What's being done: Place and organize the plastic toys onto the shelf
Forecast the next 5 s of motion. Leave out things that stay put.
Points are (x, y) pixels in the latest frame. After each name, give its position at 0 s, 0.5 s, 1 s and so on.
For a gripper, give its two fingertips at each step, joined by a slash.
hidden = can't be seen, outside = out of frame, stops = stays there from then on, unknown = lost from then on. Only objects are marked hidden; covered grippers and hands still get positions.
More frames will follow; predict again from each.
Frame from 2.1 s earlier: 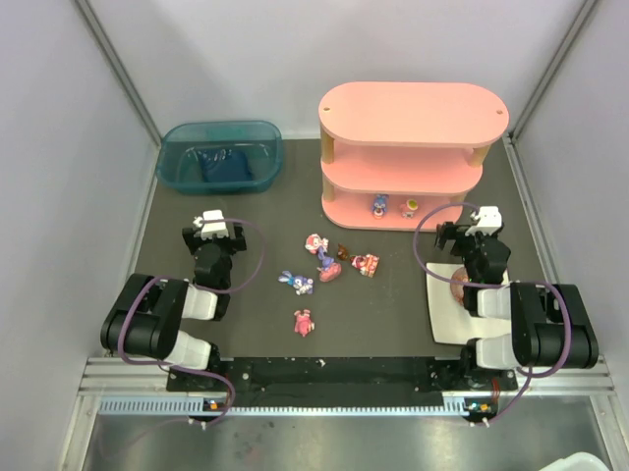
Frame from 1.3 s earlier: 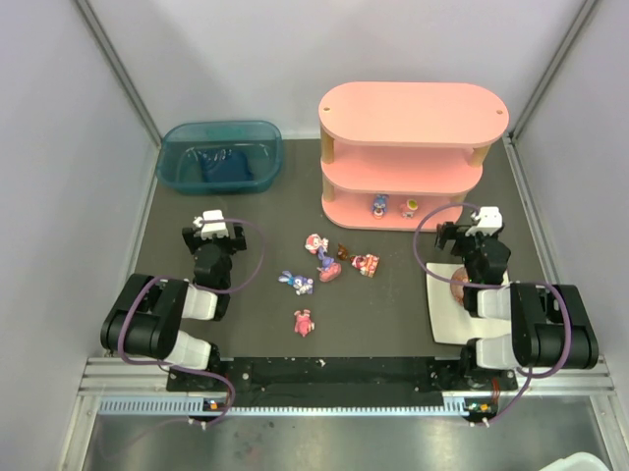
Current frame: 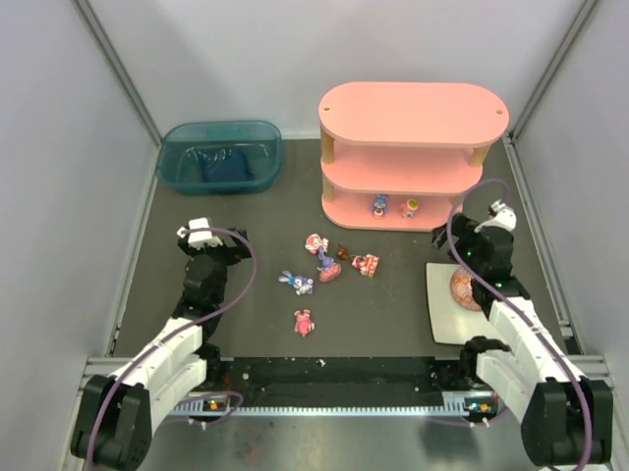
robot's right gripper: (434, 230)/(463, 243) (386, 248)/(413, 245) (368, 254)/(392, 249) (374, 245)/(383, 243) (374, 243)/(377, 243) (372, 248)/(376, 248) (377, 260)/(381, 260) (375, 256)/(394, 254) (358, 258)/(381, 255) stops

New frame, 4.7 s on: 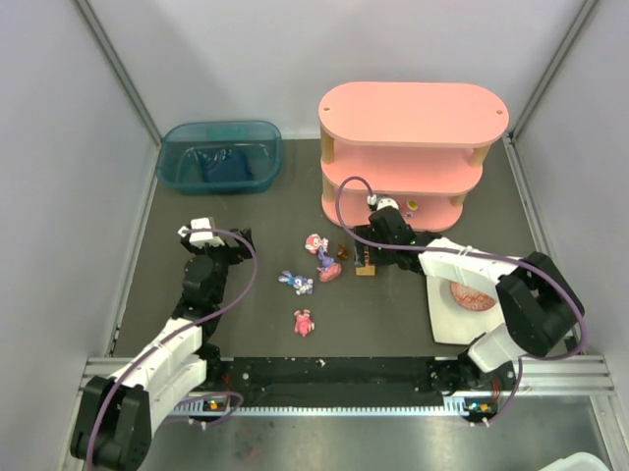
red bear toy with cake slice: (366, 265) (366, 265) (368, 277) (370, 296) (372, 316) (374, 318) (375, 317) (375, 317) (375, 314) (377, 280) (396, 238)
robot's right gripper: (356, 258)/(382, 255) (352, 261)/(377, 257) (358, 265)/(374, 261) (361, 296)/(377, 290) (363, 323)/(390, 313) (353, 323)/(382, 311) (362, 318)/(391, 308) (365, 322)/(387, 313) (366, 318)/(383, 312) (369, 289)/(384, 282) (383, 248)/(402, 240)

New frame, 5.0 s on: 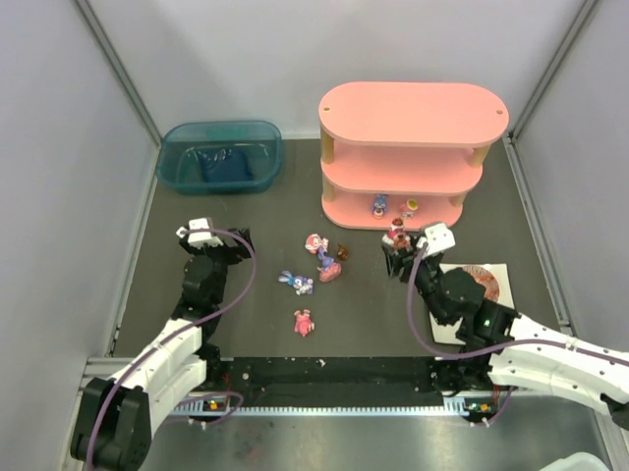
red bear toy with cake slice: (397, 235) (439, 170) (468, 120) (475, 106) (470, 105) (464, 108) (462, 113) stops
robot's right gripper: (385, 241)/(405, 234) (425, 175)/(449, 175) (449, 123)/(475, 122) (449, 111)/(474, 111) (454, 105)/(478, 105) (448, 109)/(471, 110) (449, 111)/(471, 113) (446, 114)/(471, 116) (441, 111)/(477, 115) (466, 83)/(512, 91) (408, 138)/(461, 128)

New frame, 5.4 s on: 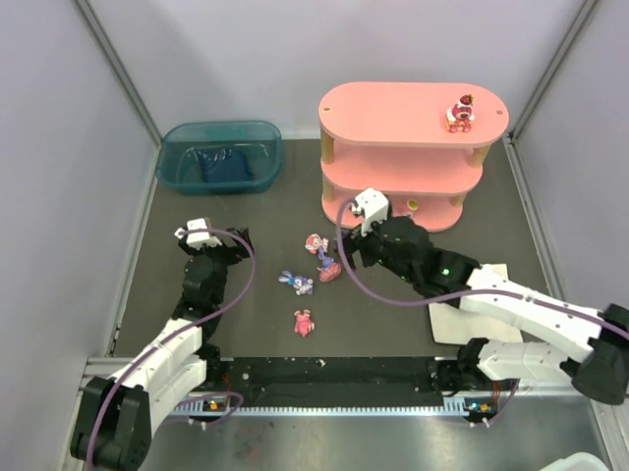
small brown figurine: hidden hidden (343, 252) (343, 252) (343, 251) (343, 250) (343, 250) (342, 250) (338, 249) (339, 241) (353, 242)
robot's right gripper: (334, 247)/(362, 226) (324, 268)/(347, 256) (329, 255)/(352, 239) (344, 247)/(357, 230) (343, 254)/(353, 239) (342, 257)/(351, 243) (338, 257)/(347, 243) (340, 256)/(344, 249) (341, 252)/(342, 251) (344, 245)/(344, 244) (354, 242)/(354, 242)

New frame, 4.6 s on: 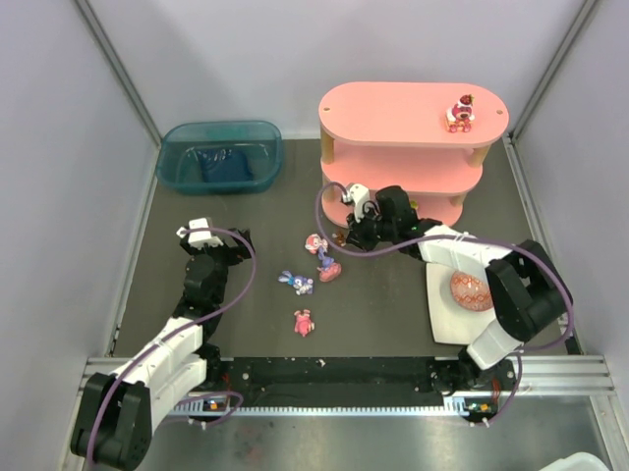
small brown figurine: (340, 238) (358, 243) hidden hidden (361, 245) (361, 245) (361, 245) (361, 245) hidden (361, 245) (361, 245)
blue and purple bunny toy: (297, 283) (297, 283) (297, 283) (297, 283) (297, 283) (297, 283) hidden hidden (308, 243) (345, 196) (391, 141)
robot's right gripper: (345, 241)/(345, 240) (356, 238)/(356, 238) (347, 254)/(352, 249) (313, 272)/(321, 253) (305, 293)/(310, 268) (299, 296)/(302, 269) (297, 293)/(300, 271) (297, 289)/(299, 274) (305, 273)/(309, 257) (334, 208)/(345, 191) (380, 143)/(397, 132)

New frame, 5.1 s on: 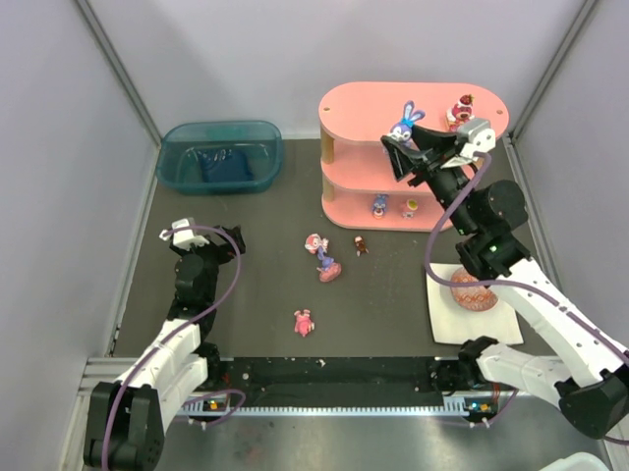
blue and purple bunny toy: (404, 126) (402, 118) (403, 115) (408, 110) (408, 110) (408, 110) (408, 109) (412, 113) stops
robot's right gripper: (387, 133)/(404, 124) (388, 122)/(406, 113) (387, 120)/(405, 112) (392, 116)/(410, 108) (393, 119)/(410, 109) (393, 119)/(410, 109) (393, 118)/(410, 108) (390, 120)/(417, 108) (388, 121)/(420, 107) (387, 121)/(423, 105) (391, 108)/(430, 92)

